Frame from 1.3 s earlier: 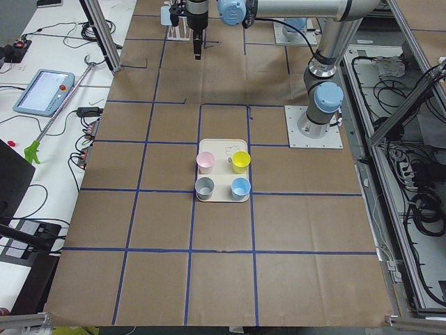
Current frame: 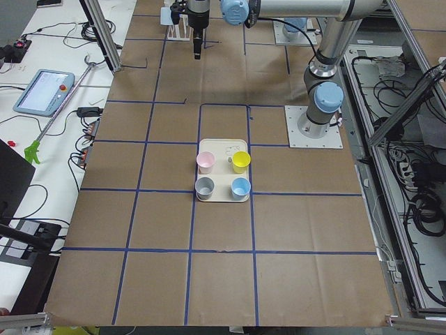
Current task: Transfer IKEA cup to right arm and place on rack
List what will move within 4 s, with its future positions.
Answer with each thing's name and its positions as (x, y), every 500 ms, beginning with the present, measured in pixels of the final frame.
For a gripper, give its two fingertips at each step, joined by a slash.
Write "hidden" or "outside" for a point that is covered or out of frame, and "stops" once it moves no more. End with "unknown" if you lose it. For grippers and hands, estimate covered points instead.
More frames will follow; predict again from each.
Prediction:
robot's right gripper: outside outside outside outside (216, 6)/outside outside outside outside outside

